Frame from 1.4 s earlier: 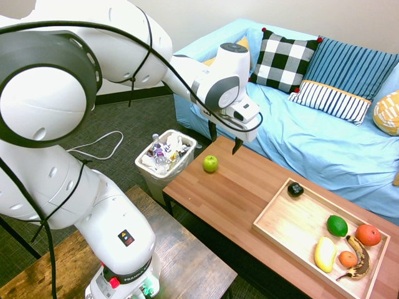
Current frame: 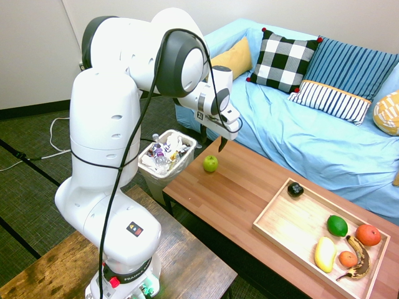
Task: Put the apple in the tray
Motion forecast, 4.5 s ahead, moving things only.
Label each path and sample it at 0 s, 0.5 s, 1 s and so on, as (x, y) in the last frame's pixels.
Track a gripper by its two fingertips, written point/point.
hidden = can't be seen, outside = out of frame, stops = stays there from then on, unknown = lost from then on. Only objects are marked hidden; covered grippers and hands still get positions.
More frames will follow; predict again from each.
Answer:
green apple: (211, 164) (211, 164) (211, 164) (211, 163) (226, 154) (265, 160) (300, 193) (303, 214) (301, 218) (299, 219)
gripper: (220, 151)/(206, 141) (217, 162)/(205, 153) (216, 167)/(204, 159) (216, 169)/(204, 160) (225, 158)/(216, 151) (273, 163)/(263, 153) (309, 208)/(300, 194) (306, 224)/(298, 209) (304, 227)/(296, 213) (301, 229)/(294, 214)

